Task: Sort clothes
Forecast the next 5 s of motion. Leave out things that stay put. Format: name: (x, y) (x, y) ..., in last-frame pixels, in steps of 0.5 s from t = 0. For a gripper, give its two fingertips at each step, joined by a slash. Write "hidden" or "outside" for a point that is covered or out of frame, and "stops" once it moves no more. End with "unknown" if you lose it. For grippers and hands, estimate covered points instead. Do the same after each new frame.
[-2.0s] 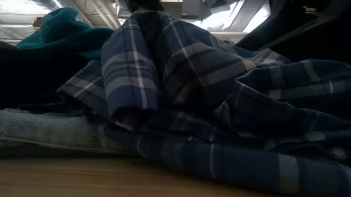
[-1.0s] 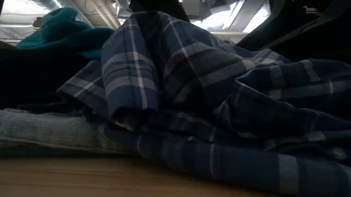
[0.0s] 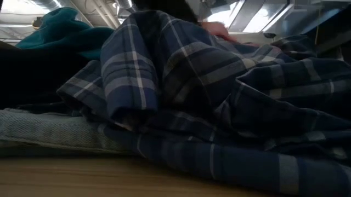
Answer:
red garment: (228, 49) (197, 19) (175, 16) (166, 23) (161, 30) hidden hidden hidden hidden hidden hidden
robot's left gripper: (193, 33)/(193, 33) outside outside outside outside (147, 8)/(151, 6) outside outside (130, 15)/(123, 4) (132, 28)/(124, 18) (168, 43)/(166, 38)
robot's right gripper: outside outside outside outside stops

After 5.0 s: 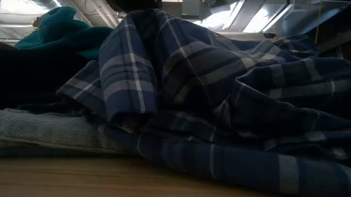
blue plaid shirt: (219, 104) (219, 104) (219, 104) (218, 99) stops
black garment: (38, 78) (38, 78) (38, 78) (55, 63) (189, 11) hidden hidden hidden hidden hidden hidden
teal sock: (90, 44) (90, 44) (90, 44) (88, 19) (87, 51) stops
teal sock: (54, 31) (54, 31) (54, 31) (26, 26) (22, 62) stops
robot's left gripper: (168, 43)/(166, 38) (167, 63)/(165, 61) (167, 70)/(166, 70) (167, 13)/(167, 13) outside outside outside outside (142, 15)/(149, 14) stops

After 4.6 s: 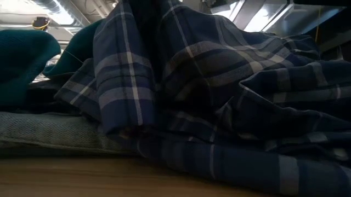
teal sock: (85, 50) (85, 50) (85, 50) (85, 50) (85, 50) (85, 50) (85, 50) (85, 50) (85, 50) (85, 50) (84, 58)
robot's left gripper: (142, 16)/(148, 15) (142, 16)/(148, 15) (142, 16)/(148, 15) (142, 16)/(148, 15) (142, 16)/(149, 15) (148, 15)/(154, 11) (154, 4)/outside outside (126, 22)/(112, 9) (123, 39)/(104, 28) (125, 53)/(115, 51)
robot's right gripper: (273, 3)/outside outside outside outside outside (276, 2)/outside stops

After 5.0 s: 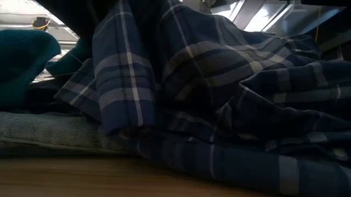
robot's left gripper: (125, 53)/(115, 51) (138, 10)/(138, 9) outside (144, 7)/(145, 7) (141, 22)/(141, 22) (143, 27)/(145, 26) (143, 24)/(147, 24) (127, 1)/outside outside outside outside
robot's right gripper: (278, 4)/outside (278, 5)/outside (273, 23)/(257, 11) (272, 21)/(256, 9) (273, 22)/(257, 10) (273, 22)/(257, 10) (274, 22)/(257, 10) (274, 22)/(257, 10) (264, 26)/(249, 14) stops

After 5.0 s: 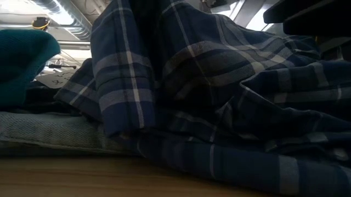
teal sock: (22, 62) (22, 62) (22, 63) (23, 65) (43, 44) hidden hidden hidden hidden hidden hidden
robot's left gripper: outside (77, 29)/(63, 12) (55, 65)/(31, 48) (51, 93)/(25, 81) (41, 46)/(40, 45) outside (154, 8)/(154, 8) (146, 20)/(150, 19) (143, 15)/(148, 11) (123, 10)/(119, 3) outside
robot's right gripper: (265, 28)/(249, 16) (265, 27)/(249, 15) (264, 27)/(248, 15) (264, 27)/(249, 16) (264, 28)/(248, 16) (263, 28)/(248, 16) (265, 28)/(249, 16) (266, 29)/(249, 17) (267, 31)/(250, 18) outside (290, 37)/(244, 27)

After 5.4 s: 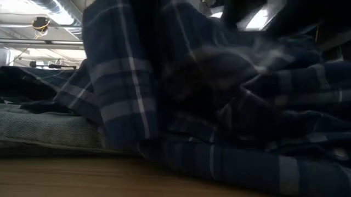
blue plaid shirt: (211, 98) (213, 100) (210, 92) (191, 66) (178, 52) (199, 55) stops
robot's right gripper: (243, 33)/(211, 24) (208, 94)/(188, 80) (188, 64)/(186, 62) outside outside outside (184, 34)/(185, 33) (183, 30)/(186, 25) outside outside (302, 4)/(284, 5)

